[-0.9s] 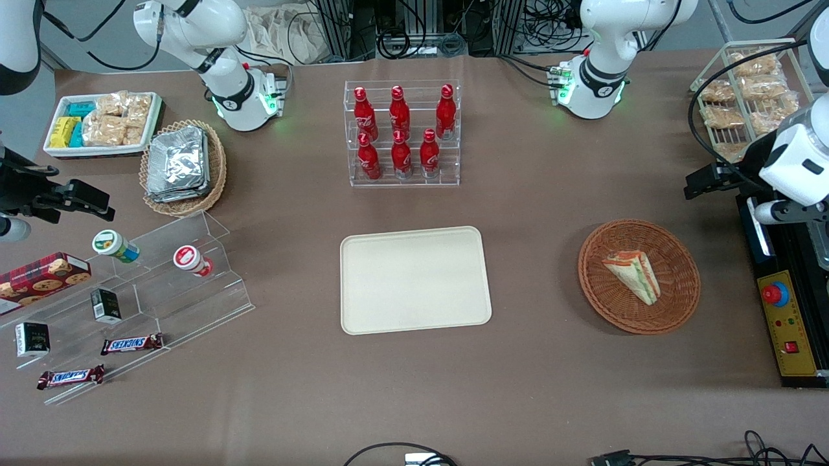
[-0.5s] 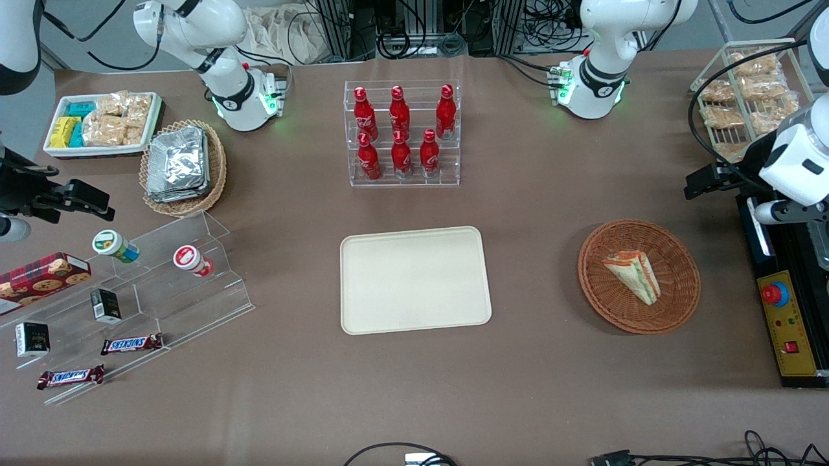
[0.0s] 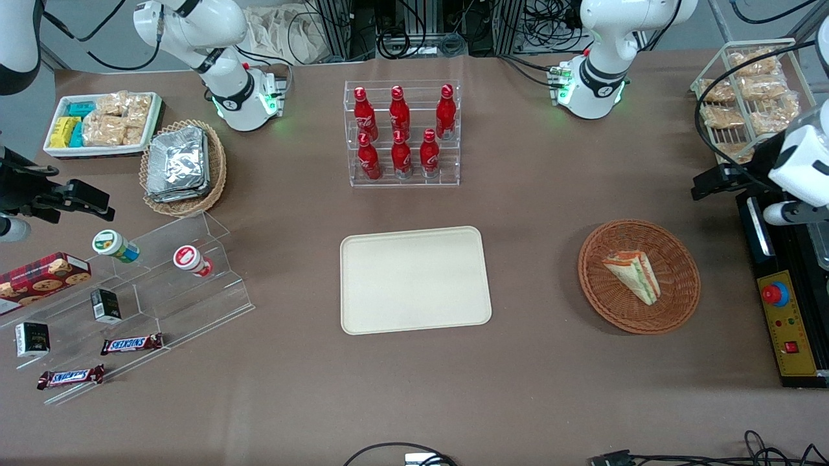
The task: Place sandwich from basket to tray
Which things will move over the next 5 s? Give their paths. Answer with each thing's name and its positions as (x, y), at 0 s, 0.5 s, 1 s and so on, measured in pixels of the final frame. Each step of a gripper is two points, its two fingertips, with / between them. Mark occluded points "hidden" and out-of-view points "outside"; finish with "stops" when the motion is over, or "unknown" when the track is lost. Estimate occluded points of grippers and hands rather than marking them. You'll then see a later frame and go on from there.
wrapped triangular sandwich: (633, 274) (633, 274) (633, 274) (633, 274) (633, 274) (633, 274) (633, 274) (636, 272) (641, 265) (590, 263) (534, 262)
gripper: (695, 195)/(746, 190) (702, 224)/(747, 214) (669, 261)/(703, 241) (654, 283)/(682, 259) (638, 292)/(663, 269) (626, 290)/(650, 267) (620, 282)/(643, 260) (624, 275)/(636, 263) (631, 264)/(644, 254) (574, 249)/(590, 244) (501, 241)/(518, 238)

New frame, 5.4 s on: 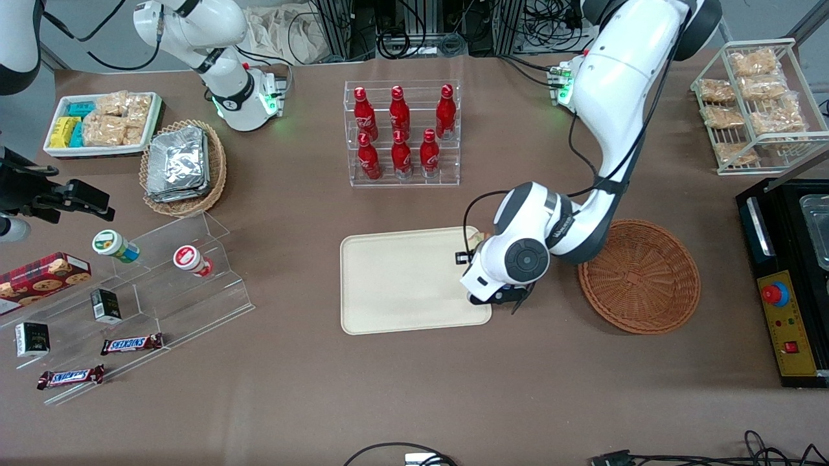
wrapped triangular sandwich: (487, 261) (474, 266) (466, 269) stops
gripper: (469, 255)/(485, 254) (458, 260)/(475, 259) (451, 260)/(478, 258) (446, 270)/(481, 267) (499, 270)/(540, 265) (598, 228)/(647, 222) (687, 193)/(740, 189) (686, 189)/(739, 184) (684, 185)/(735, 180) (693, 189)/(746, 183) (690, 186)/(742, 181)

